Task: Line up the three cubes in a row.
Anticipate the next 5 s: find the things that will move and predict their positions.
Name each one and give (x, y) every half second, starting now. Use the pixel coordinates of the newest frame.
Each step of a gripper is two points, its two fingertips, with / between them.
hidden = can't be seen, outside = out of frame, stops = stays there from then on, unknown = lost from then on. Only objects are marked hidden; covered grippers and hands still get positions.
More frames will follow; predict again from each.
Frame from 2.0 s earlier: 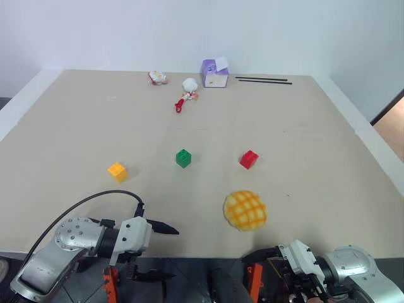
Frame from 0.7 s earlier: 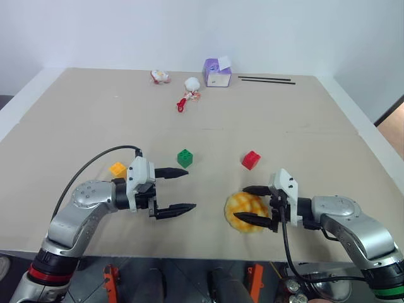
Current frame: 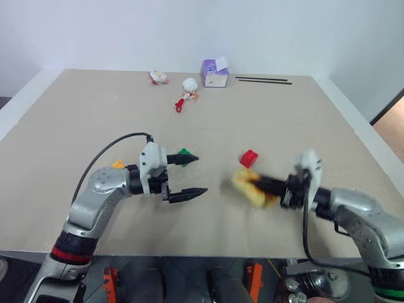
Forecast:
round waffle-patterned bread: (254, 188) (331, 164) (337, 168) (340, 169) stops
red cube: (249, 159) (249, 159) (249, 159) (250, 159) (251, 158) (248, 165) (239, 198) (239, 210) stops
left gripper: (199, 158)/(208, 189) (243, 126)/(261, 153) (243, 130)/(259, 158) (232, 133)/(248, 160) (219, 136)/(235, 162) (208, 146)/(222, 173) (195, 177)/(200, 210) (197, 181)/(202, 215) (192, 167)/(204, 193) (181, 145)/(204, 159) (179, 150)/(199, 160)
right gripper: (254, 176)/(249, 182) (328, 155)/(322, 160) (339, 141)/(317, 142) (302, 136)/(280, 140) (270, 146)/(255, 152) (247, 158)/(237, 168) (235, 189)/(231, 207) (232, 202)/(231, 219) (226, 174)/(227, 202) (224, 137)/(217, 164) (224, 138)/(215, 164)

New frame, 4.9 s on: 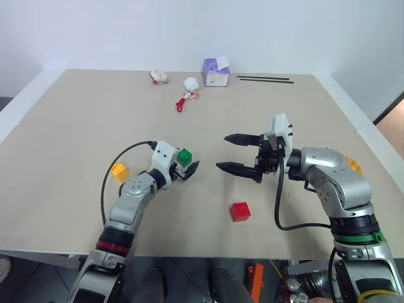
green cube: (184, 158) (186, 158) (187, 191) (202, 217) (204, 213) stops
yellow cube: (118, 172) (118, 172) (118, 172) (118, 172) (118, 172) (118, 172) (118, 172) (118, 172) (118, 172) (124, 177) (148, 195)
left gripper: (179, 149)/(199, 161) (181, 152)/(196, 158) (191, 183)/(197, 198) (209, 210)/(211, 225) (210, 205)/(213, 221) (206, 191)/(211, 221) (134, 134)/(158, 150) (112, 151)/(133, 165) (118, 163)/(135, 175) (123, 169)/(135, 176) (150, 187)/(157, 199)
right gripper: (223, 138)/(215, 164) (224, 136)/(216, 163) (232, 167)/(232, 199) (234, 179)/(237, 213) (234, 181)/(237, 216) (234, 172)/(235, 208) (213, 139)/(210, 171) (203, 144)/(202, 176) (204, 144)/(203, 176) (206, 146)/(206, 178) (219, 156)/(217, 189)

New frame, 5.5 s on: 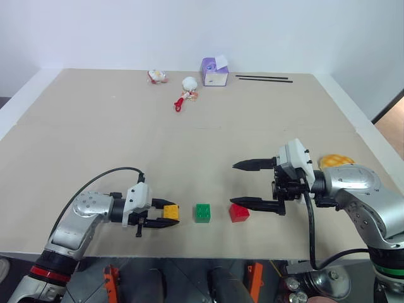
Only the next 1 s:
yellow cube: (171, 213) (163, 213) (160, 214)
left gripper: (178, 206)/(179, 222) (170, 205)/(172, 221) (168, 203)/(169, 232)

